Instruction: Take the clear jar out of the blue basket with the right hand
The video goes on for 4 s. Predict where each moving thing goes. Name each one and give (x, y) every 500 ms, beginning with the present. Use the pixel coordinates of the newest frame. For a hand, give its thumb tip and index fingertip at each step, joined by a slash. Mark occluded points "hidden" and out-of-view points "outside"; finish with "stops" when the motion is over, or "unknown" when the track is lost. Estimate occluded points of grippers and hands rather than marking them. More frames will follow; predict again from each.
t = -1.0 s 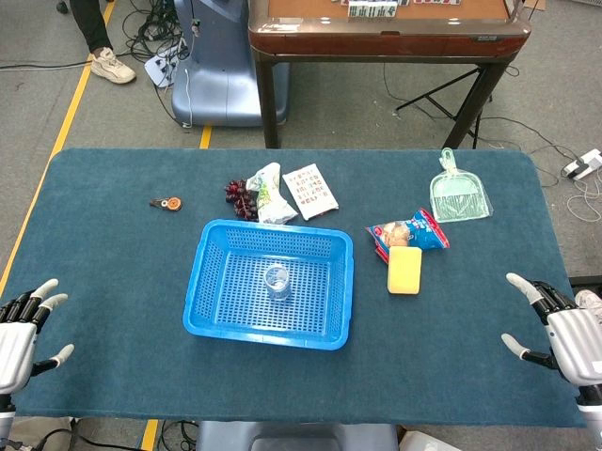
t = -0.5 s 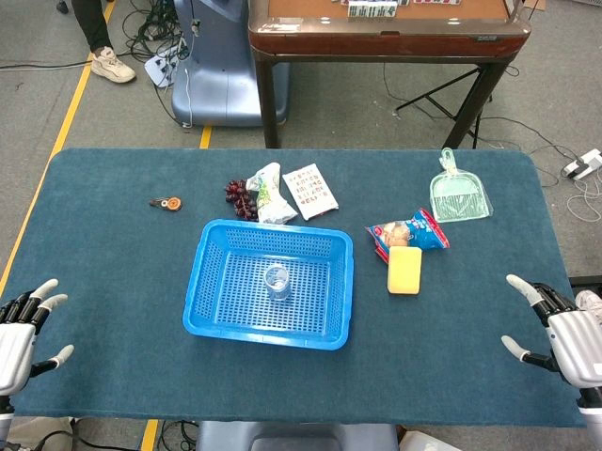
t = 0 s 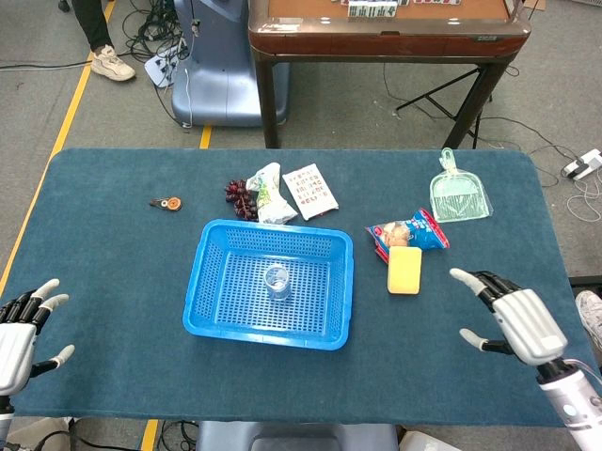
clear plastic jar: (277, 282) (277, 282) (277, 282) (277, 282) (277, 271) (332, 260) (384, 293) (388, 308) (386, 310)
left robot hand: (72, 347)/(68, 297) (66, 350)/(60, 300) (56, 353)/(49, 303) (48, 356)/(39, 305) (47, 353)/(37, 303) (49, 351)/(40, 300) (57, 349)/(50, 299) stops
right robot hand: (462, 332)/(451, 272) (364, 311)/(329, 255) (300, 312)/(257, 261) (279, 299)/(252, 262) (277, 281)/(262, 256) (333, 272)/(318, 246) (386, 305)/(371, 279) (399, 316)/(375, 271) (451, 302)/(443, 246)

